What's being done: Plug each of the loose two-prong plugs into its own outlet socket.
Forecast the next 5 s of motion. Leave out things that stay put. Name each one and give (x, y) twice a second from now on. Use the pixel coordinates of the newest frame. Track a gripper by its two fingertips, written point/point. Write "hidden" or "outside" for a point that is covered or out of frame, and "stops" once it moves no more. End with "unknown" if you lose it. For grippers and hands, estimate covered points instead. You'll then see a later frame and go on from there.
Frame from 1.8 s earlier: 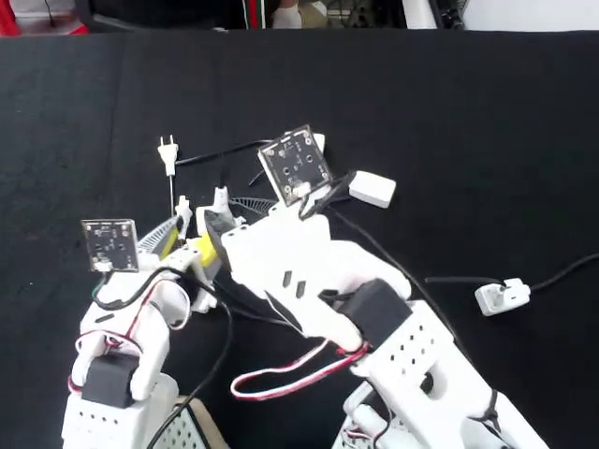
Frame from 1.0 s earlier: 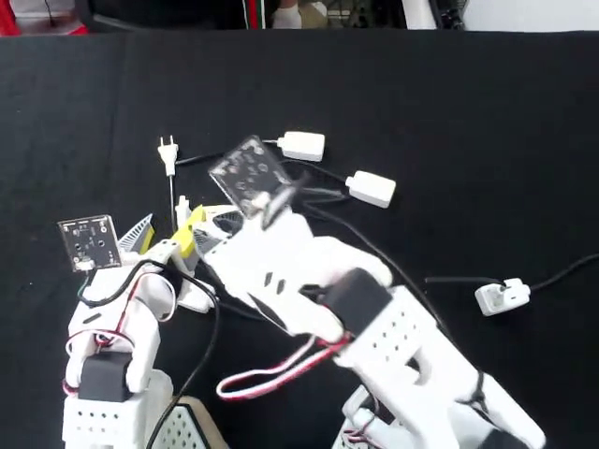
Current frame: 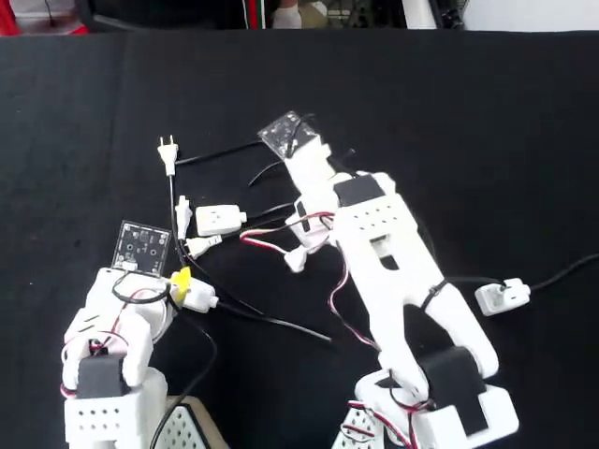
white two-prong plug with black cord: (299, 256) (288, 266) (285, 272) (291, 246) (291, 241) (288, 242) (286, 242) (283, 243) (279, 245) (276, 247) (277, 250)
right gripper: (299, 241)/(315, 238) (277, 253)/(294, 246) (275, 264)/(293, 258) (282, 242)/(300, 238) (282, 237)/(301, 234) (279, 238)/(299, 235) (277, 239)/(297, 236) (274, 241)/(294, 237) (270, 246)/(291, 241) (267, 250)/(288, 244) (266, 253)/(289, 246)

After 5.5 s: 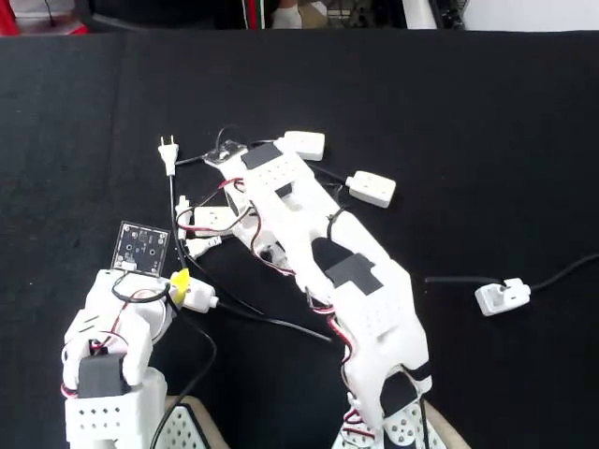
white two-prong plug with black cord: (278, 253) (279, 256) hidden hidden hidden (271, 197) (263, 205) (250, 218) (237, 230) (240, 233) (242, 238)
left gripper: (168, 268)/(187, 269) (167, 267)/(186, 269) (161, 266)/(181, 268) (153, 266)/(172, 268) (151, 263)/(177, 265) (147, 255)/(187, 259) (157, 249)/(200, 256) (176, 244)/(214, 255) (193, 238)/(226, 254) (192, 239)/(228, 256) (192, 240)/(229, 258)
right gripper: (266, 256)/(290, 249) (269, 260)/(291, 253) (272, 263)/(292, 255) (273, 256)/(292, 248) (271, 236)/(290, 230) (262, 213)/(283, 210) (250, 209)/(271, 206) (235, 219)/(256, 213) (222, 228)/(242, 219) (224, 233)/(248, 226) (226, 239)/(252, 232)

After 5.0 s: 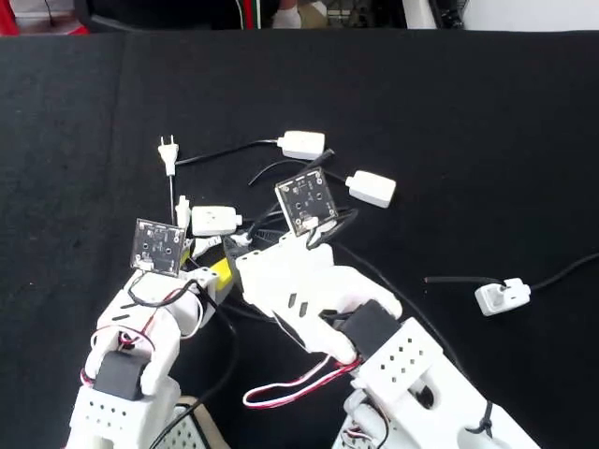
left gripper: (192, 240)/(229, 258) (202, 248)/(236, 267) (198, 250)/(232, 266) (172, 243)/(212, 252) (145, 235)/(192, 237) (124, 235)/(174, 232) (118, 240)/(166, 238) (114, 241)/(162, 239) stops
right gripper: (226, 239)/(252, 232) (231, 238)/(254, 232) (254, 232)/(276, 227) (307, 218)/(328, 216) (360, 205)/(379, 204) (403, 192)/(421, 195) (412, 190)/(429, 196) (406, 192)/(423, 198) (400, 193)/(417, 199) stops

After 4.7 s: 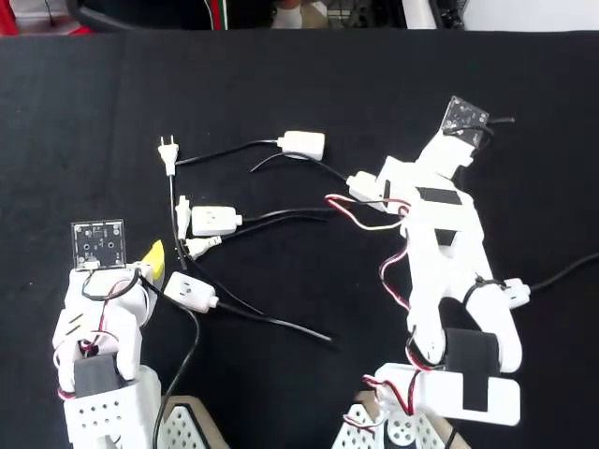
white two-prong plug with black cord: hidden hidden hidden hidden hidden hidden (392, 175) (390, 189) (385, 200) hidden hidden
white outlet socket with black cord: (371, 192) (371, 192) (371, 192) (370, 193) (367, 194) (367, 195) (366, 202) (363, 216) (357, 228) (356, 236) (351, 243)
right gripper: (398, 195)/(416, 200) (402, 194)/(419, 199) (402, 197)/(419, 203) (402, 199)/(418, 206) (397, 198)/(414, 204) (390, 194)/(408, 196) (383, 192)/(402, 191) (380, 202)/(400, 201) (374, 213)/(394, 213) (373, 220)/(393, 219) (367, 226)/(387, 225)

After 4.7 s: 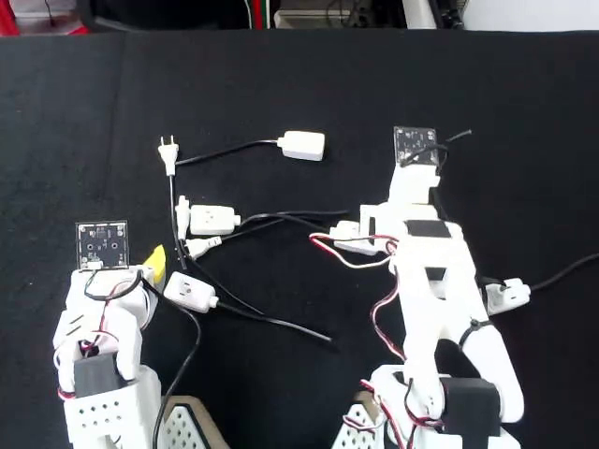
white two-prong plug with black cord: hidden hidden hidden (351, 226) (343, 224) (368, 249) (373, 246) (438, 241) (473, 236) (497, 231) (520, 225)
white outlet socket with black cord: (356, 238) (348, 246) (341, 254) (335, 261) (334, 267) (345, 296) (352, 309) (353, 311) hidden hidden hidden
left gripper: (117, 246)/(162, 245) (118, 246)/(162, 245) (118, 247)/(163, 246) (119, 247)/(163, 246) (119, 247)/(163, 246) (119, 247)/(163, 246) (119, 247)/(163, 246) (212, 245)/(253, 268) (271, 259)/(300, 295) (316, 277)/(330, 321) (360, 295)/(360, 348)
right gripper: (373, 222)/(393, 221) (363, 230)/(383, 227) (353, 238)/(373, 234) (345, 242)/(364, 237) (338, 240)/(358, 235) (359, 261)/(379, 257) (359, 253)/(383, 253) (421, 239)/(448, 244) (455, 232)/(483, 239) (478, 227)/(506, 234) (501, 222)/(530, 230)

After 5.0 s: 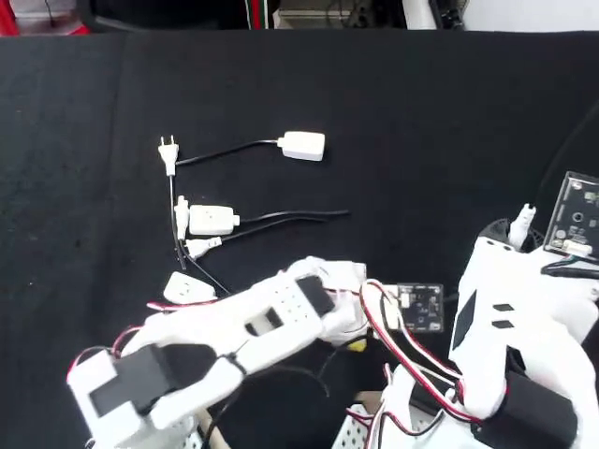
white two-prong plug with black cord: (520, 225) (517, 227) (514, 229) (497, 227) (476, 224) (452, 221) (349, 214) (275, 230) (231, 239) (237, 234) (247, 250)
left gripper: (360, 295)/(360, 348) (352, 298)/(356, 332) (333, 293)/(337, 317) (301, 277)/(306, 298) (274, 261)/(284, 283) (274, 253)/(298, 287) (233, 244)/(267, 271) (218, 244)/(253, 280) (209, 243)/(244, 284) (202, 243)/(236, 270) (190, 236)/(218, 239)
right gripper: (501, 222)/(530, 230) (498, 224)/(526, 232) (495, 227)/(523, 234) (479, 227)/(507, 233) (458, 226)/(486, 231) (435, 225)/(463, 229) (335, 223)/(360, 221) (262, 238)/(285, 232) (218, 247)/(240, 239) (223, 236)/(244, 228) (226, 243)/(248, 237)

